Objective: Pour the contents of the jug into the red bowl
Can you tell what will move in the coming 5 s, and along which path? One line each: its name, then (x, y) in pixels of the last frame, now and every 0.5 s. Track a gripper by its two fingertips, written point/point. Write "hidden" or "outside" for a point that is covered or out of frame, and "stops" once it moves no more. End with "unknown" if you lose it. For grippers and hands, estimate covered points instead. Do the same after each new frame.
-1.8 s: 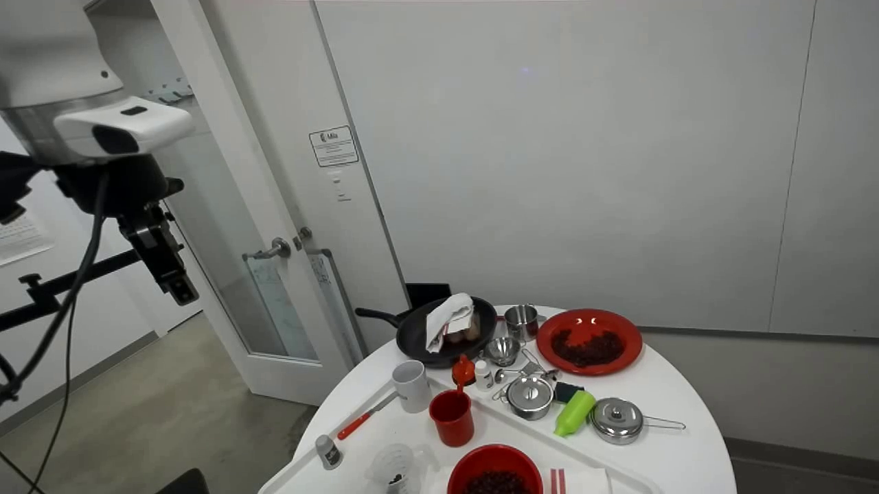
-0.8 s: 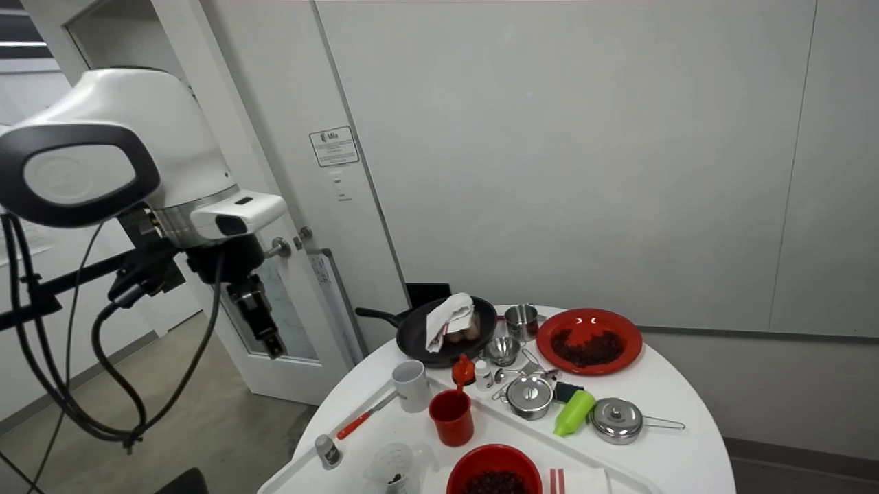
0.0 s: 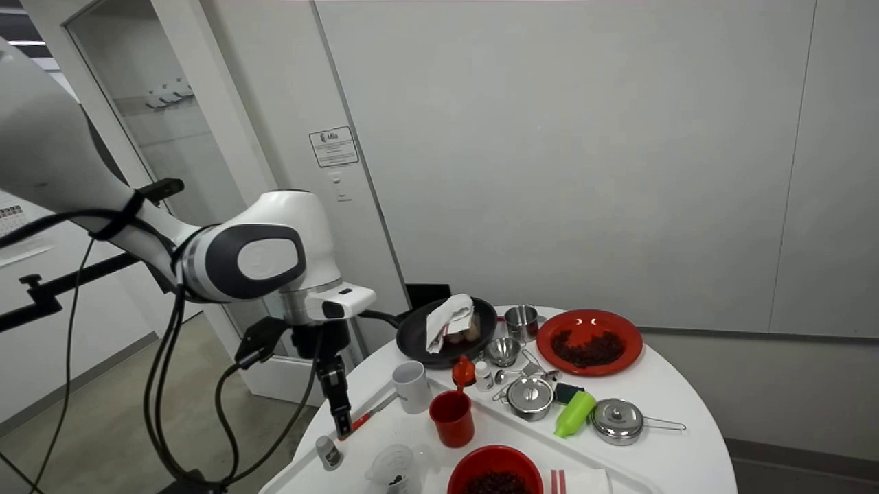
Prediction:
gripper: (348, 432)/(340, 406) (348, 437)/(344, 409) (377, 445)/(382, 415) (401, 462)/(393, 434) (406, 473)/(393, 443) (408, 470)/(396, 439) (403, 452)/(391, 425) (413, 459)/(404, 430) (430, 474)/(425, 441) (429, 485)/(427, 461) (423, 480)/(422, 470)

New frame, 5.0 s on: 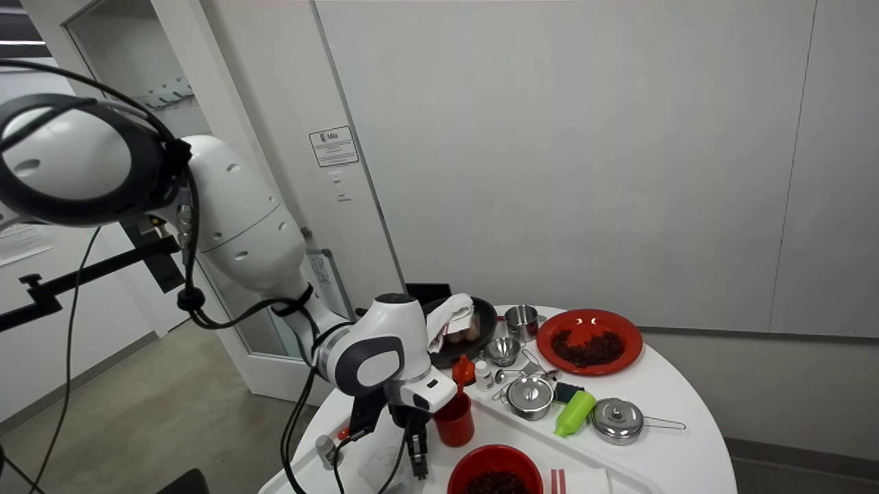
clear plastic measuring jug: (390, 473) (390, 459) (404, 453) (434, 453) (470, 458) (495, 456) (509, 449) (515, 440) (514, 428) (510, 416) (507, 415)
gripper: (423, 480)/(422, 470) (424, 460)/(422, 451) (442, 451)/(440, 441) (465, 445)/(465, 436) (496, 445)/(498, 436) (521, 439)/(525, 431) (520, 418)/(527, 411) (510, 404)/(519, 397) (508, 388)/(518, 382) (496, 373)/(505, 369) (488, 375)/(498, 371)

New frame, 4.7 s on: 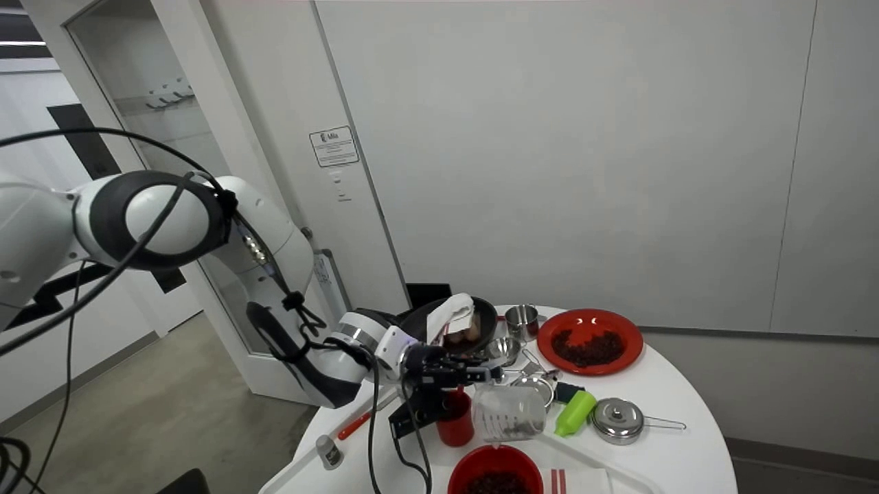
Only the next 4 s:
clear plastic measuring jug: (508, 410) (507, 419) (505, 427) (500, 430) (486, 423) (473, 415) (448, 426) (417, 447) (386, 467)
gripper: (492, 374)/(501, 370) (486, 375)/(496, 372) (482, 375)/(493, 373) (498, 399)/(507, 399) (508, 402)/(513, 402) (490, 381)/(490, 382) (461, 384)/(458, 383) (432, 398)/(426, 395) (403, 424)/(395, 420)

